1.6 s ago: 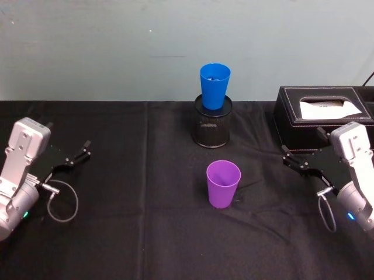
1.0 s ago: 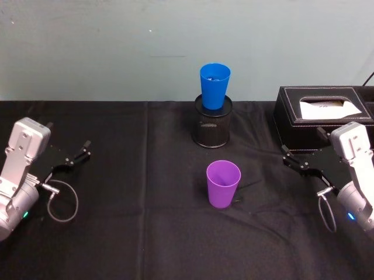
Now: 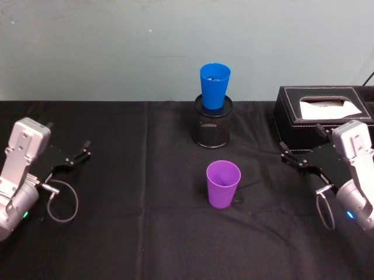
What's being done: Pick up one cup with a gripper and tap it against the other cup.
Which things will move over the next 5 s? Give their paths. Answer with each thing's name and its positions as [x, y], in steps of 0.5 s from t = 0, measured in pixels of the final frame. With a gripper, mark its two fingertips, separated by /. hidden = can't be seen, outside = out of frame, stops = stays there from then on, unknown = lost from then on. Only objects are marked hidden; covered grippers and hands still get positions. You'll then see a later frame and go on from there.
purple cup: [223, 183] [223, 183] [223, 183] [223, 183] [223, 183] [223, 183] [223, 183] [224, 172] [223, 150] [221, 138] [221, 138]
robot's right gripper: [283, 146]/[317, 128] [274, 152]/[309, 133] [245, 204]/[276, 180] [224, 199]/[253, 176] [212, 188]/[240, 166] [206, 182]/[234, 162] [205, 182]/[231, 162] [207, 174]/[228, 157] [206, 145]/[228, 128] [202, 133]/[224, 116] [203, 133]/[224, 117]

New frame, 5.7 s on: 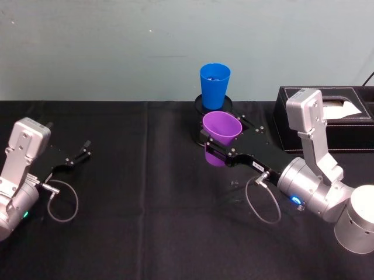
purple cup: [221, 137] [221, 137] [221, 137] [221, 137] [221, 137] [220, 135] [219, 123] [219, 113] [219, 103] [219, 94] [219, 92]
blue cup: [214, 85] [214, 85] [214, 85] [214, 85] [214, 85] [214, 85] [214, 85] [214, 84] [214, 81] [213, 78] [213, 77]
robot's right gripper: [203, 134]/[225, 117] [203, 134]/[225, 117] [203, 134]/[225, 117] [203, 134]/[225, 117] [203, 134]/[225, 117] [202, 136]/[223, 119] [203, 123]/[223, 109] [203, 107]/[223, 94] [203, 96]/[224, 84] [203, 86]/[224, 75] [203, 85]/[223, 74]

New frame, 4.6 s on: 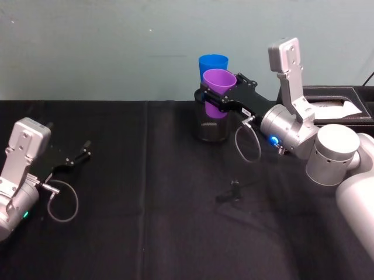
purple cup: [219, 92] [219, 92] [219, 92] [219, 92] [219, 92] [219, 92] [219, 92] [219, 92] [219, 92] [219, 100] [220, 120]
robot's right gripper: [203, 86]/[224, 75] [203, 85]/[223, 74] [203, 86]/[223, 75] [203, 86]/[223, 75] [203, 86]/[223, 75] [203, 86]/[223, 75] [203, 86]/[223, 75] [203, 86]/[223, 75] [203, 86]/[223, 75] [203, 86]/[223, 75] [202, 95]/[224, 84]

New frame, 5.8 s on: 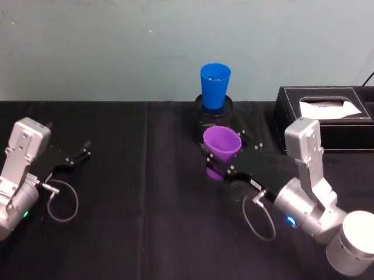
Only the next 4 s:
purple cup: [221, 151] [223, 169] [225, 183] [224, 181] [224, 183] stops
robot's right gripper: [203, 147]/[225, 130] [209, 176]/[230, 160] [209, 180]/[231, 165] [209, 177]/[230, 162] [207, 178]/[231, 162] [205, 180]/[234, 161] [216, 158]/[249, 139] [258, 153]/[294, 144] [256, 160]/[291, 153]

